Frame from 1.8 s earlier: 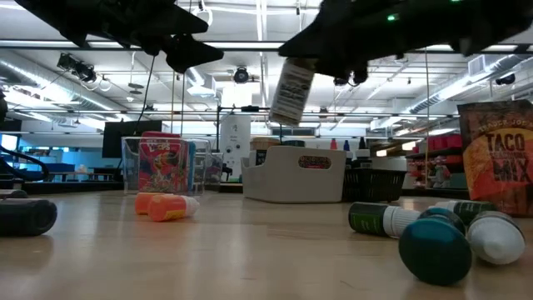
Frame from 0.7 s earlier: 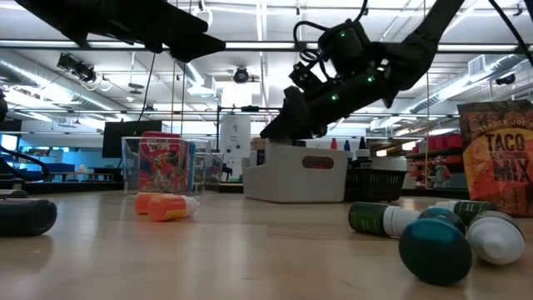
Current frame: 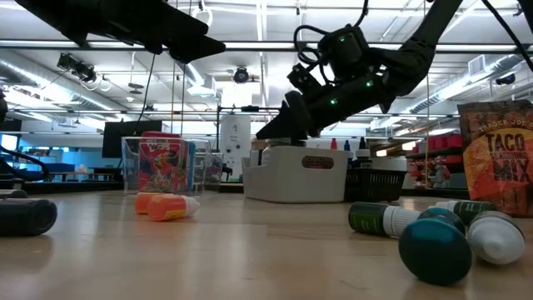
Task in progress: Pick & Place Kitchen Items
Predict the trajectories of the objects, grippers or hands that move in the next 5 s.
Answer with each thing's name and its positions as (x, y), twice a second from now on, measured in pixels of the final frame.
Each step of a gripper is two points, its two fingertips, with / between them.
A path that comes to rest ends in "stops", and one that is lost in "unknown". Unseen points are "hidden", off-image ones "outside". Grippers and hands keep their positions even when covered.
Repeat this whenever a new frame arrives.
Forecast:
taco seasoning packet: (501, 158) (501, 158) (501, 158) (501, 158) (500, 158) (499, 158) (440, 136) (341, 100) (306, 105) (317, 128) (319, 147)
robot's right gripper: (258, 138)/(266, 141) (264, 92)/(268, 100) (307, 79)/(306, 92) (402, 52)/(378, 77) (479, 109)/(457, 129) (510, 139)/(493, 151) (445, 127)/(445, 128) (324, 45)/(323, 45) (301, 100)/(301, 100) (320, 119)/(320, 119) (315, 147)/(315, 147)

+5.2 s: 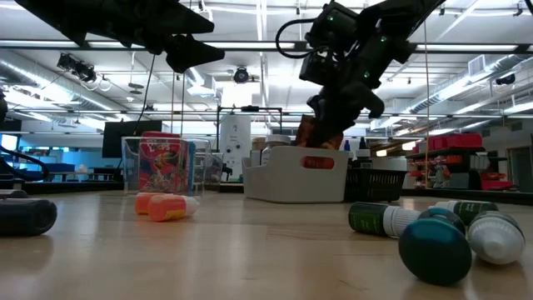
taco seasoning packet: (316, 156) (302, 161) (301, 162) (301, 162) (301, 162) (295, 162) (285, 162) (275, 162) (269, 162) (254, 162) (254, 162)
white plastic bin: (296, 174) (296, 174) (296, 174) (296, 174) (296, 174) (292, 174) (285, 174) (279, 174) (273, 174) (257, 175) (257, 175)
robot's right gripper: (308, 149)/(308, 149) (294, 136)/(289, 135) (313, 101)/(310, 104) (360, 153)/(358, 153) (357, 160)/(357, 160) (344, 161)/(344, 161) (304, 147)/(304, 147) (328, 146)/(328, 146) (320, 165)/(320, 165) (301, 161)/(301, 161) (330, 158)/(330, 156)

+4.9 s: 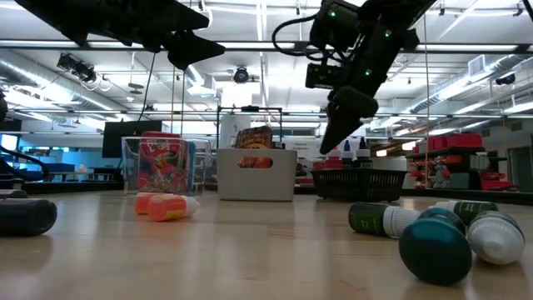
robot's right gripper: (322, 154)/(322, 153) (352, 166)/(354, 162) (364, 169)/(364, 167) (366, 178)/(366, 176) (357, 172)/(356, 175) (322, 141)/(320, 151) (354, 169)/(352, 169) (354, 171)/(352, 171) (358, 178)/(357, 181) (355, 160)/(350, 168) (343, 110)/(337, 120)

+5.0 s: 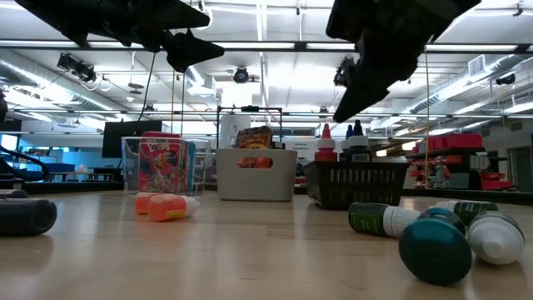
small dark bottle with white cap: (10, 199) (10, 199) (10, 199) (10, 199) (10, 199) (10, 199) (11, 199) (13, 199) (119, 165) (249, 124) (333, 101)
robot's left gripper: (223, 50)/(208, 22) (223, 50)/(208, 21) (226, 42)/(213, 12) (222, 58)/(225, 36) (194, 80)/(179, 57) (89, 165)/(61, 143) (14, 215)/outside (28, 215)/outside (132, 172)/(121, 175) (288, 77)/(286, 78) (352, 115)/(354, 115)
robot's right gripper: (343, 110)/(337, 120) (324, 98)/(320, 101) (359, 24)/(350, 34) (366, 53)/(369, 58) (356, 41)/(362, 44) (352, 38)/(357, 40) (348, 22)/(353, 25) (342, 22)/(346, 27) (339, 37)/(348, 41) (339, 32)/(348, 37) (339, 31)/(348, 36)

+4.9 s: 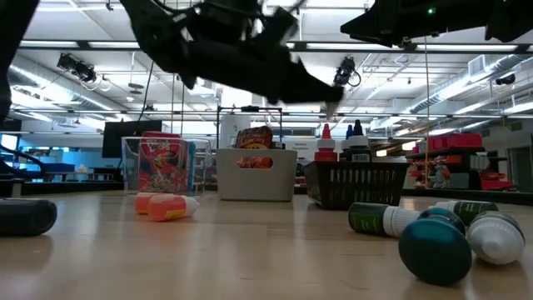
small orange bottle with white cap: (157, 203) (157, 203) (157, 203) (157, 203) (157, 203) (157, 203) (155, 203) (155, 203) (190, 188) (253, 190) (272, 198)
robot's left gripper: (340, 93)/(342, 92) (353, 164)/(356, 166) (345, 87)/(349, 85) (263, 99)/(261, 91) (214, 150)/(203, 142) (184, 177)/(170, 174) (184, 201)/(170, 201) (181, 214)/(171, 218) (197, 203)/(193, 205) (298, 115)/(301, 114) (317, 118)/(318, 118)

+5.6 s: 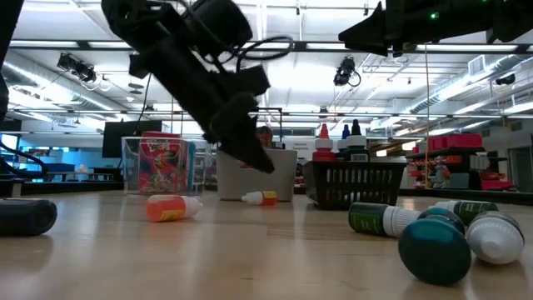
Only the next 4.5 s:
small orange bottle with white cap: (261, 198) (260, 198) (260, 198) (260, 198) (282, 172) (304, 146) (326, 119) (340, 147) hidden hidden
robot's left gripper: (266, 168)/(270, 169) (244, 191)/(249, 193) (252, 191)/(258, 191) (252, 205)/(257, 208) (258, 201)/(260, 202) (286, 132)/(290, 132) (319, 124)/(322, 123) (326, 153)/(330, 155) (325, 125)/(333, 123) (273, 141)/(283, 127)
robot's right gripper: (337, 39)/(343, 46) (337, 39)/(343, 46) (337, 39)/(343, 46) (338, 48)/(344, 53) (349, 59)/(343, 68) (347, 51)/(341, 62) (346, 48)/(340, 60) stops

